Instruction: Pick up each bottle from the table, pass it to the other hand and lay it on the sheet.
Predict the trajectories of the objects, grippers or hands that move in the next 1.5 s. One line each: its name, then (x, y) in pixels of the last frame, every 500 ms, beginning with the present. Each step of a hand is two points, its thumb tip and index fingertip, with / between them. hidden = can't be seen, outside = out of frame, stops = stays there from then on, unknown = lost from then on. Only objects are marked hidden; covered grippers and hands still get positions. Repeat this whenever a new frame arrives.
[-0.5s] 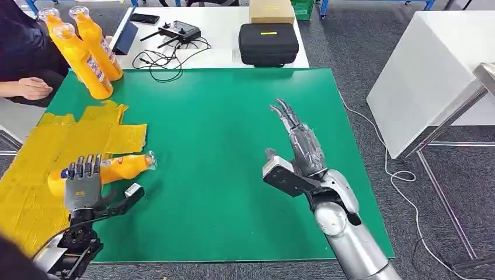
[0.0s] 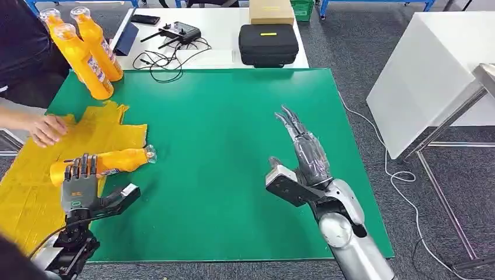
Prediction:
orange juice bottle: (101, 164) (111, 164) (100, 148) (86, 128)
left robot hand: (117, 190)/(94, 155) (118, 183)/(99, 152) (47, 182)/(36, 137) (3, 183)/(19, 124)
right robot hand: (272, 159)/(275, 114) (279, 169)/(283, 122) (283, 167)/(285, 119) (285, 162)/(284, 113)
human hand: (63, 121)/(66, 133) (73, 138)/(67, 146) (72, 125)/(62, 141) (70, 109)/(60, 135)

